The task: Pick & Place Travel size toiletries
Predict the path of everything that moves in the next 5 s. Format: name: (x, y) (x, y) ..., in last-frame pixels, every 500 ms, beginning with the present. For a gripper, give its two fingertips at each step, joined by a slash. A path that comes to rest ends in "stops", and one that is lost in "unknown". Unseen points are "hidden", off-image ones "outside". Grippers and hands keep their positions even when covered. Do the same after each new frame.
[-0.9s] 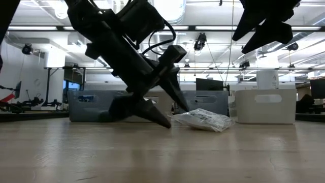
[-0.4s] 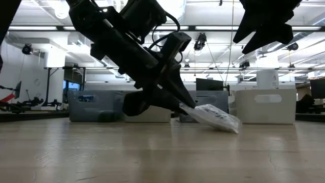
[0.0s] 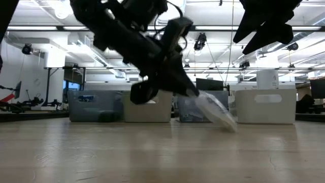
clear plastic toiletry packet: (214, 110) (173, 55) (153, 83) (150, 96) stops
robot's left gripper: (197, 95)/(197, 95) (168, 25)/(168, 25) (152, 65)/(152, 65) (143, 86)/(146, 84) (138, 53)/(143, 47) (125, 6)/outside outside (90, 6)/outside (74, 4)/outside (71, 5)/outside (71, 4)/outside
robot's right gripper: (235, 44)/(244, 54) (235, 36)/(244, 50) (234, 38)/(244, 50) (235, 40)/(243, 50) (235, 35)/(243, 47) outside/(246, 2) outside outside/(241, 5) outside outside/(257, 12) outside/(256, 13)

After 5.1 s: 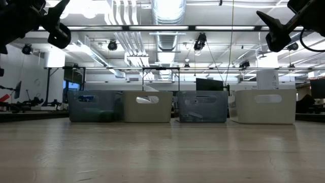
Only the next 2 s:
robot's right gripper: outside/(256, 13) outside/(256, 14) (282, 3)/(256, 26) (278, 26)/(256, 51) (278, 27)/(256, 52)

